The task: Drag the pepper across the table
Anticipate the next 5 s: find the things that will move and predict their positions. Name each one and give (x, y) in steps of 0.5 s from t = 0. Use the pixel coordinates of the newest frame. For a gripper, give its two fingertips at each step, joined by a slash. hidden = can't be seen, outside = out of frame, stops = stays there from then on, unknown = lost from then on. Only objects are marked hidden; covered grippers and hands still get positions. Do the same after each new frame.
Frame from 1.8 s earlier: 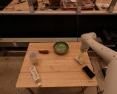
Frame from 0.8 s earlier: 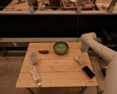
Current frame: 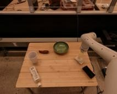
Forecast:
robot's right gripper: (79, 58)/(83, 50) (79, 58)/(83, 50) (78, 56)/(82, 48) (67, 46)/(69, 37) (62, 43)/(63, 33) (57, 47)/(56, 37) (51, 51)/(49, 42) (49, 52)/(47, 43) (47, 54)/(45, 45) (46, 54)/(44, 48) (46, 54)/(45, 48)

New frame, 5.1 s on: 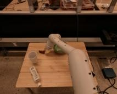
dark red pepper: (44, 52) (44, 52) (44, 52) (44, 52) (44, 53) (46, 54) (48, 56) (51, 61) (52, 65) (55, 69) (59, 73)
robot's right gripper: (46, 54)/(45, 48) (46, 54)/(45, 49) (46, 54)/(45, 49) (45, 52)/(45, 50) (46, 53)/(46, 50) (48, 54)/(48, 51) (51, 56)/(50, 53) (53, 60)/(53, 57) (55, 65)/(55, 62) (57, 69)/(57, 65) (62, 73)/(61, 69)

